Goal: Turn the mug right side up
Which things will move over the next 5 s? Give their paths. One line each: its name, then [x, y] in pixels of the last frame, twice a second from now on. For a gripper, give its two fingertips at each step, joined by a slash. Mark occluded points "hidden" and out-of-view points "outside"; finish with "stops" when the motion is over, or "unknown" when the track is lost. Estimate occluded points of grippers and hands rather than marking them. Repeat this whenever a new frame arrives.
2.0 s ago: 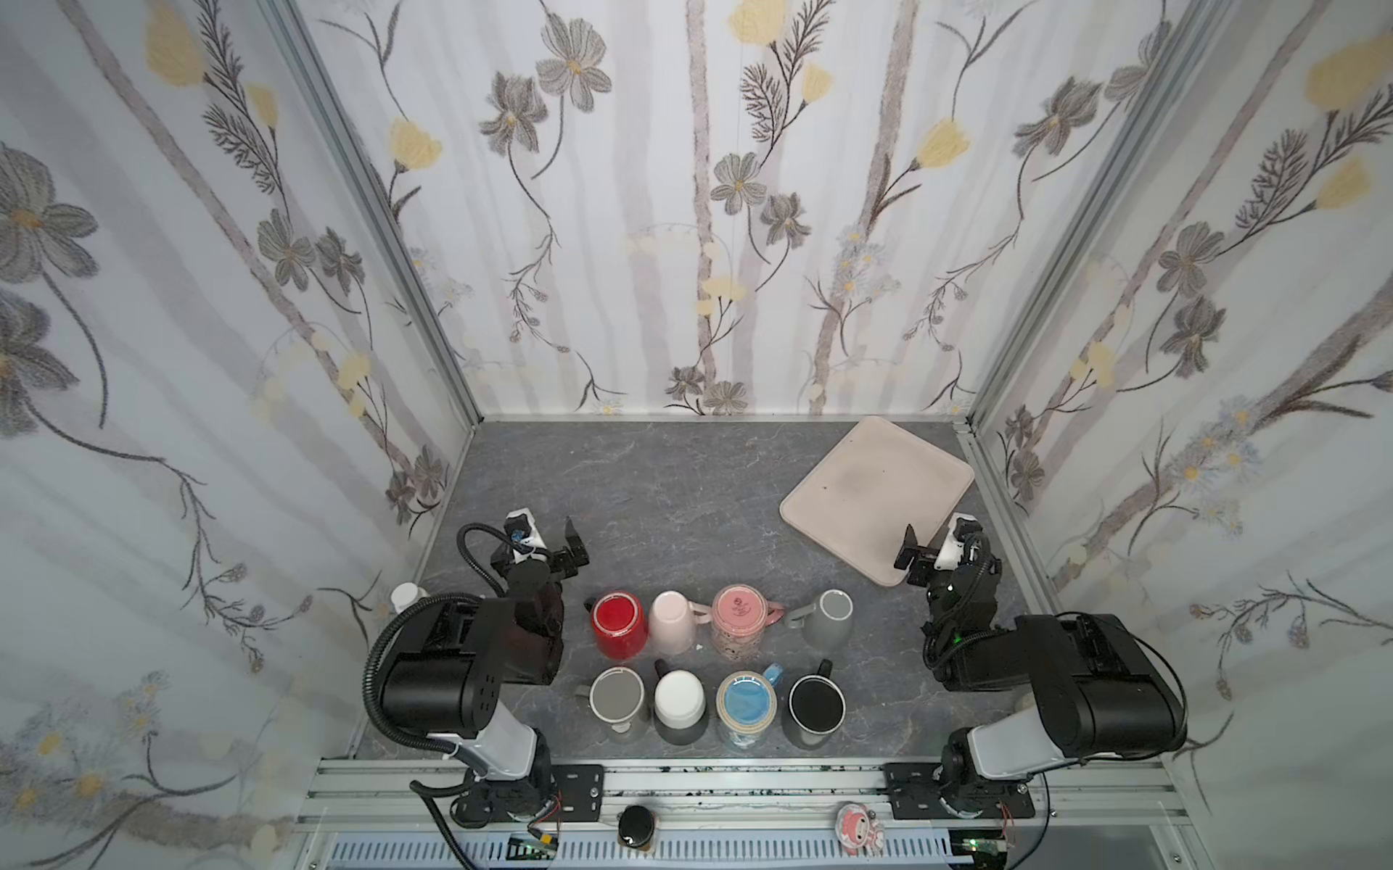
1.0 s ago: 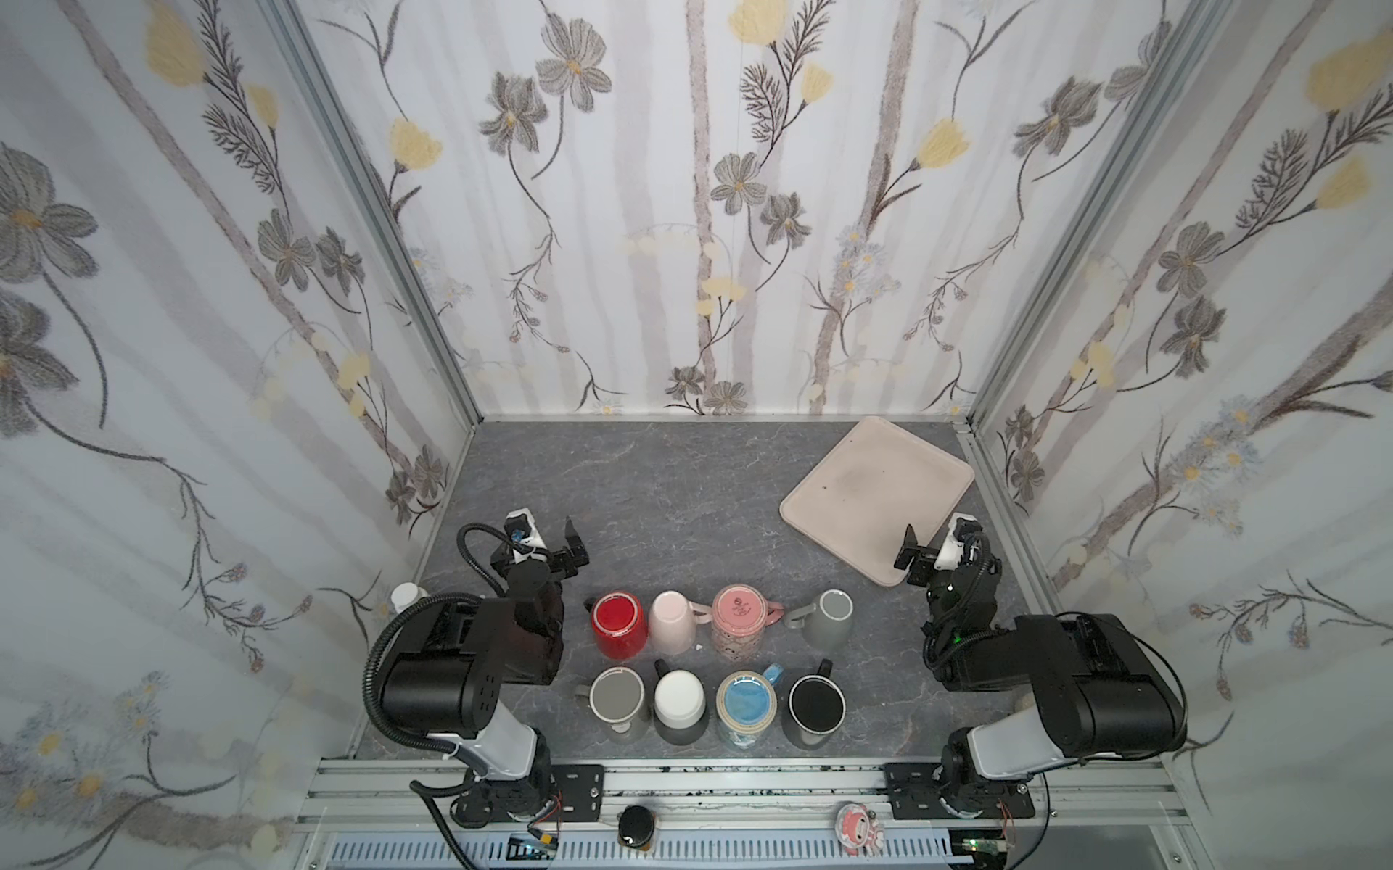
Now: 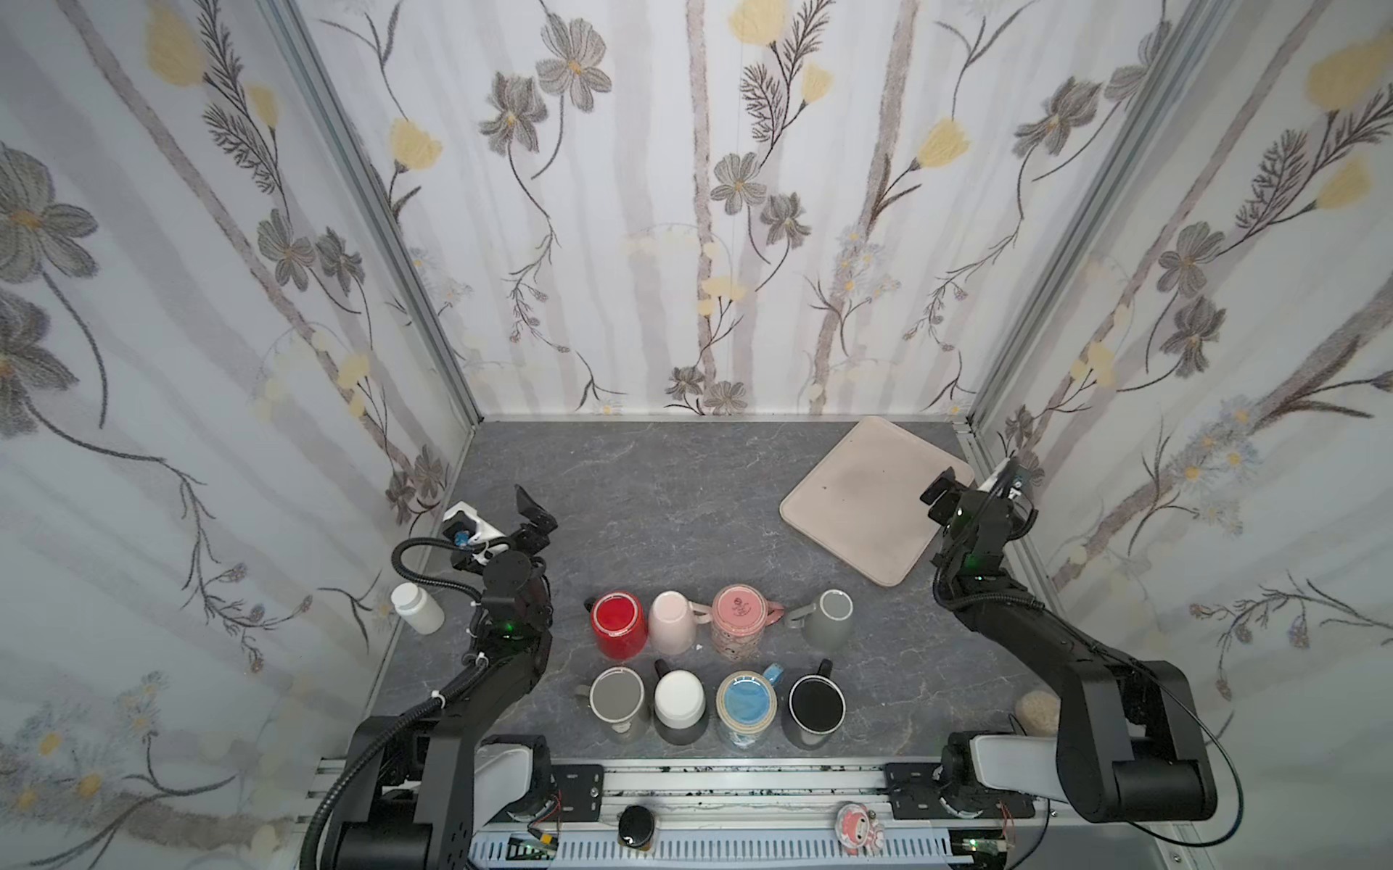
beige tray: [875, 500] [875, 500] [875, 500] [874, 501] [854, 506] [836, 511] [836, 511] [834, 511] [806, 516] [779, 520] [776, 522]
left gripper: [490, 518]/[518, 485] [488, 494]/[485, 478] [575, 463]/[588, 450] [594, 465]/[614, 457] [597, 464]/[620, 456] [599, 463]/[625, 455] [603, 466]/[629, 457] stops
right gripper: [949, 468]/[975, 487] [886, 487]/[899, 502] [808, 509]/[816, 524] [766, 509]/[773, 524] [803, 478]/[811, 493] [842, 448]/[851, 463] [897, 447]/[906, 460] [904, 464]/[913, 478] [888, 483]/[896, 496] [872, 500]/[878, 513] [859, 492]/[864, 506]

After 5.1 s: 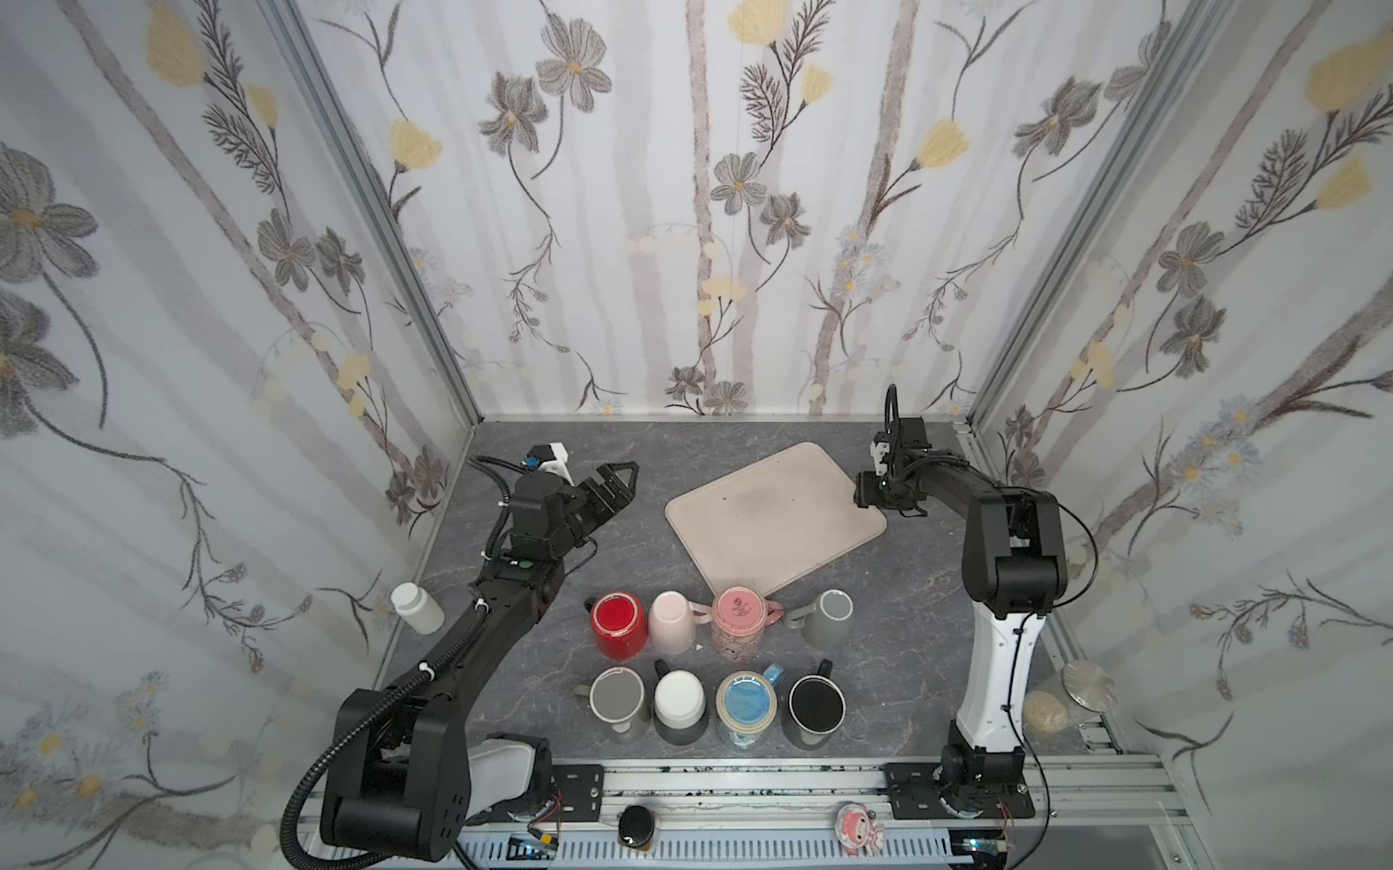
beige tray: [775, 522] [774, 521] [762, 507] [745, 506] stops
left gripper: [607, 468]/[638, 463] [607, 468]/[638, 463] [606, 466]/[636, 462] [604, 464]/[635, 460] [602, 463]/[635, 459] [601, 463]/[635, 459] [604, 465]/[644, 460] [607, 476]/[649, 464] [609, 491]/[646, 478] stops
right gripper: [855, 489]/[860, 505] [859, 487]/[863, 502] [850, 492]/[854, 508] [834, 505]/[837, 520] [827, 502]/[830, 517] [823, 492]/[827, 507] [822, 468]/[824, 496] [839, 495]/[841, 532] [821, 608]/[837, 638] [822, 622]/[835, 647] [816, 617]/[826, 640]

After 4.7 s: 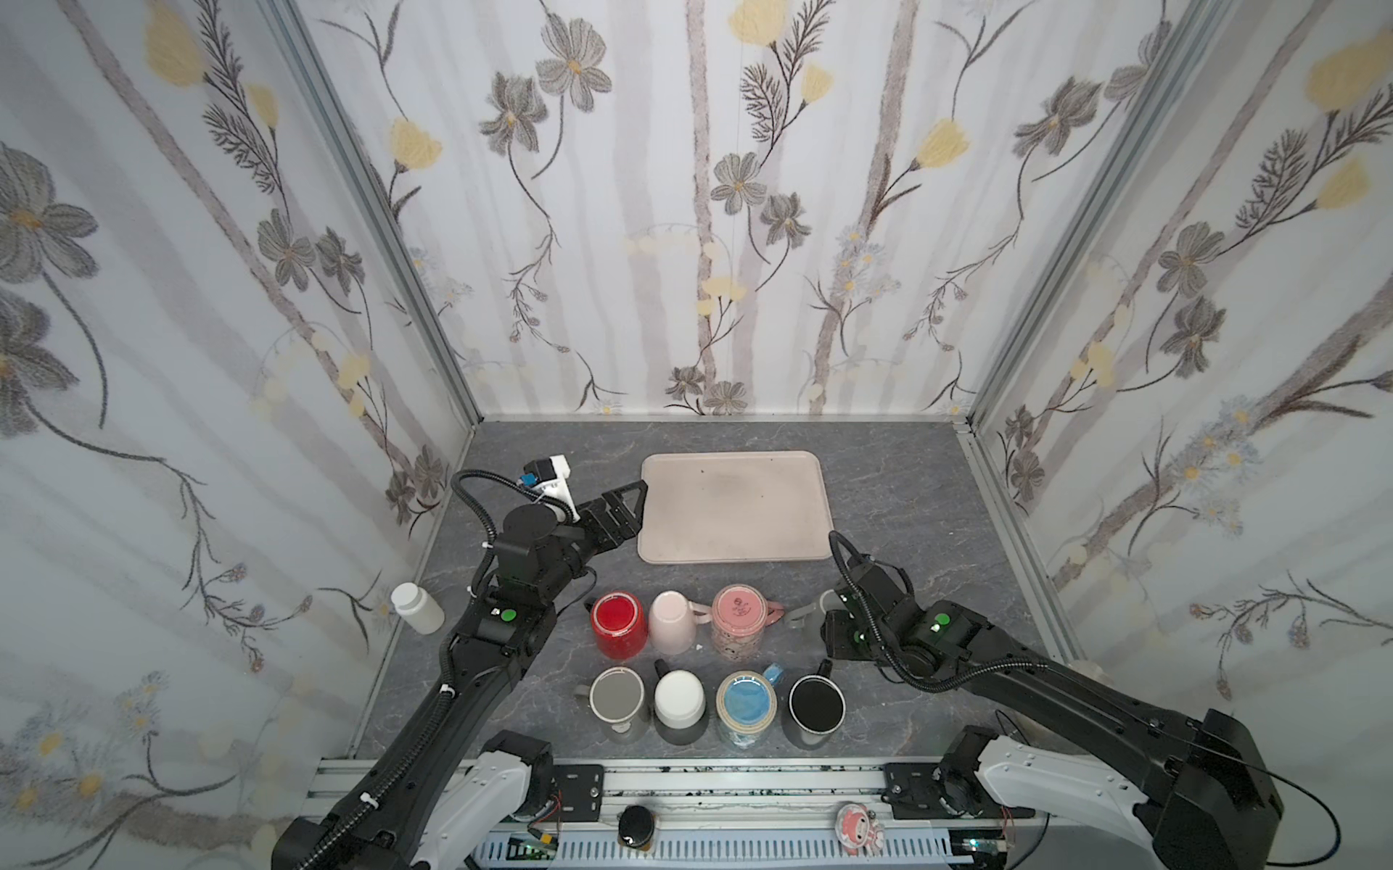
small grey mug: [829, 618] [819, 606] [814, 600] [820, 602] [832, 602] [843, 601] stops
left gripper: [612, 494]/[646, 483] [624, 497]/[658, 486] [657, 500]/[692, 496] [680, 515]/[712, 511] [735, 551]/[760, 544] [790, 587]/[808, 576] [826, 616]/[840, 603] [823, 631]/[840, 618] stops
right gripper: [823, 624]/[834, 648] [811, 612]/[822, 634] [805, 598]/[812, 622] [812, 583]/[815, 608] [846, 558]/[843, 585] [879, 532]/[871, 561] [905, 517]/[894, 547] [915, 521]/[906, 550] stops

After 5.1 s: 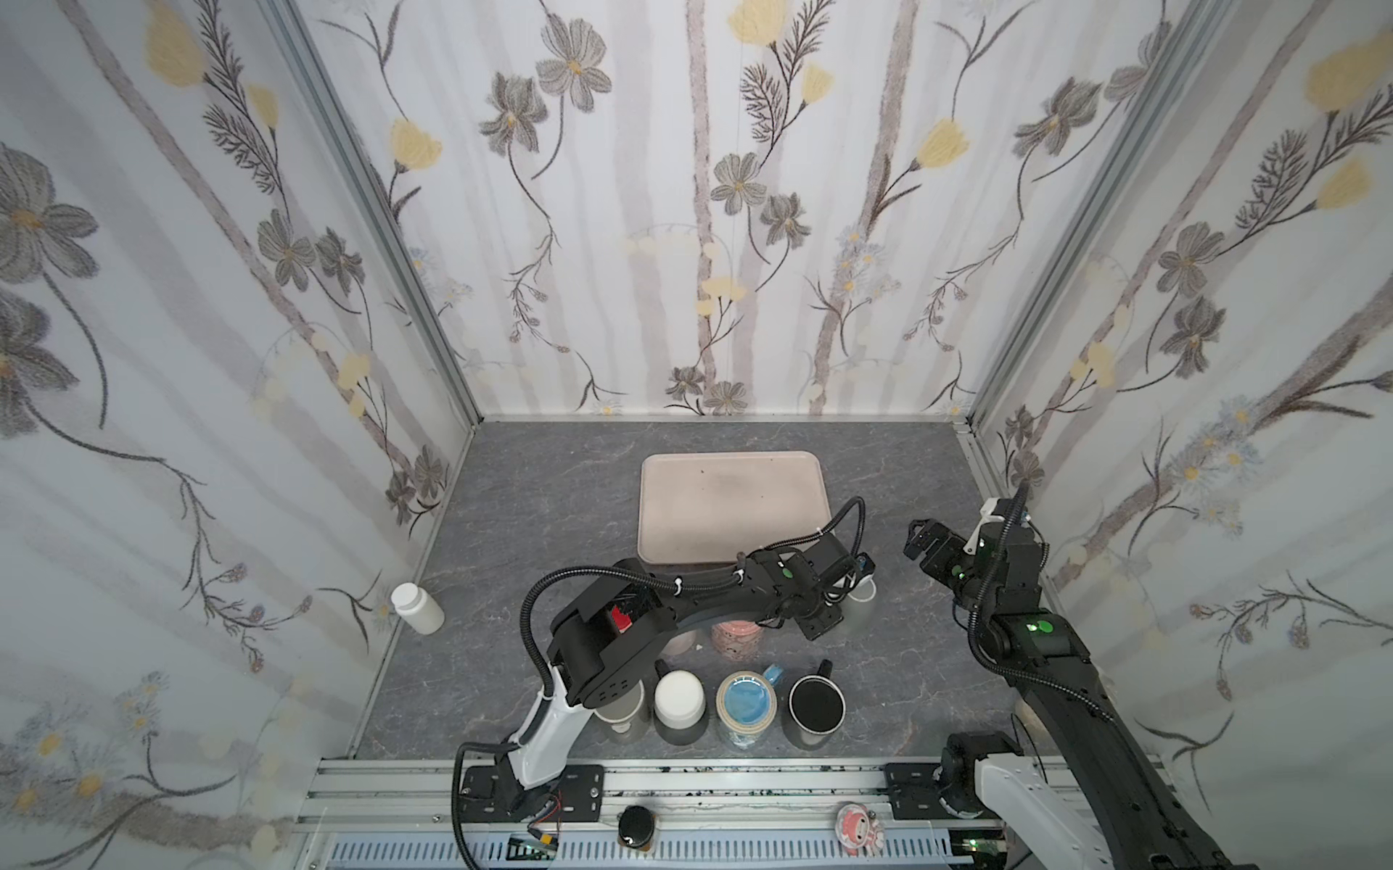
small grey mug: [853, 600] [851, 598] [856, 591] [834, 519] [780, 454] [743, 412] [752, 414] [751, 415] [751, 415] [770, 405] [805, 435]
left gripper: [825, 622]/[834, 616] [825, 622]/[831, 616] [826, 615]/[834, 609] [805, 541]/[814, 536] [761, 481]/[769, 480] [730, 443]/[739, 447] [740, 447]/[749, 451] [740, 450]/[749, 455] [738, 450]/[749, 457] [718, 442]/[755, 459] [675, 459]/[725, 465]
right gripper: [914, 522]/[905, 550] [912, 522]/[903, 550] [911, 519]/[903, 548] [903, 469]/[905, 514] [850, 462]/[838, 491] [793, 462]/[779, 484] [764, 458]/[759, 479] [759, 455]/[753, 468] [755, 455]/[751, 463] [777, 448]/[770, 455] [797, 459]/[792, 465]

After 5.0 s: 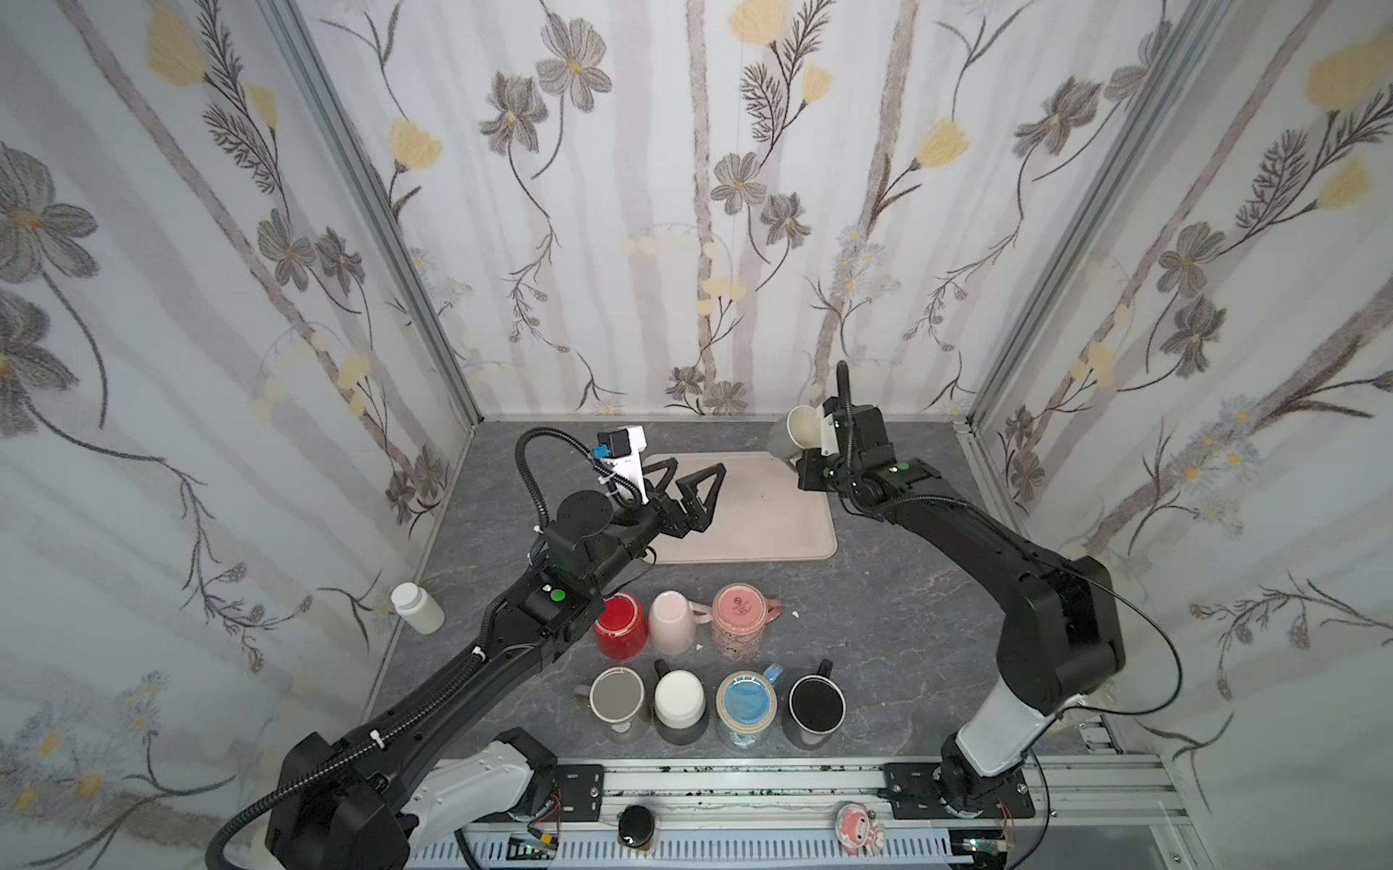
pink patterned mug: [740, 620] [740, 620] [740, 620] [740, 620] [740, 620] [740, 620] [741, 619] [750, 608] [753, 601] stops
left gripper: [675, 459]/[725, 465] [666, 474]/[716, 479] [666, 476]/[716, 481] [668, 479]/[718, 483] [664, 483]/[712, 485] [661, 485]/[709, 485] [657, 489]/[705, 489] stops
right gripper: [797, 459]/[792, 465] [795, 472]/[790, 476] [797, 472]/[792, 479] [800, 473]/[792, 483] [777, 499]/[783, 529] [716, 600]/[746, 632] [717, 624]/[744, 651] [722, 590]/[740, 625] [740, 598]/[763, 631] [731, 597]/[753, 631] [739, 574]/[757, 610]

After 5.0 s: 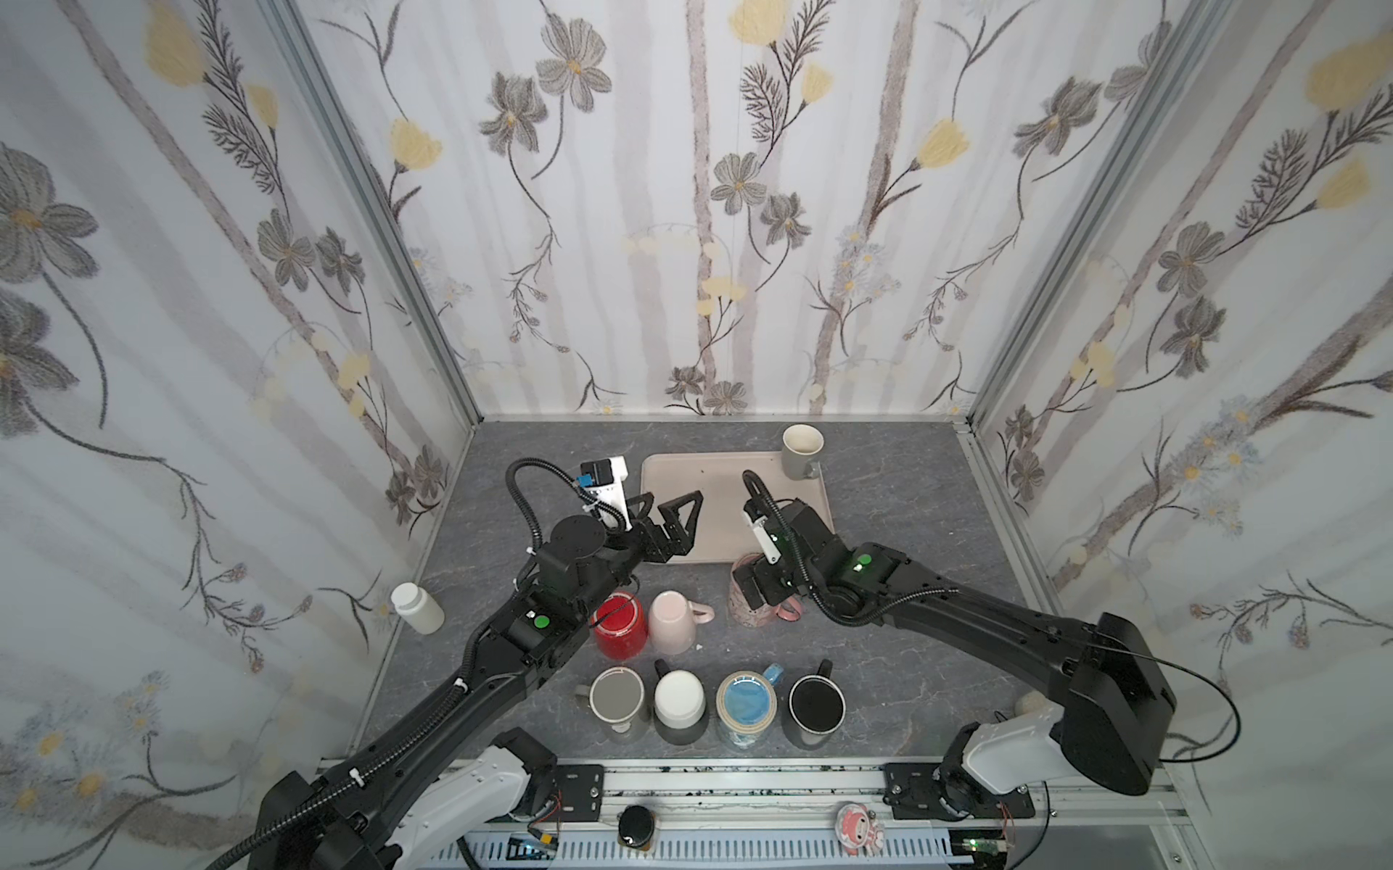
pink patterned mug: [755, 592] [755, 589] [755, 589] [744, 589] [744, 587] [746, 562] [756, 515] [760, 458] [741, 413] [711, 416] [712, 415]
left gripper: [651, 494]/[701, 492] [653, 494]/[703, 492] [653, 494]/[703, 492] [651, 494]/[703, 492] [651, 498]/[703, 496] [654, 496]/[703, 494] [656, 490]/[703, 490] [667, 482]/[705, 484] [689, 470]/[710, 476] [700, 462]/[711, 470] [701, 459]/[707, 465]
right gripper: [736, 572]/[753, 609] [784, 600]/[805, 631] [777, 611]/[794, 635] [766, 616]/[784, 637] [760, 611]/[773, 631] [760, 591]/[770, 603] [767, 545]/[774, 555] [764, 490]/[770, 498] [741, 450]/[746, 457] [717, 455]/[722, 465] [714, 455]/[716, 468]

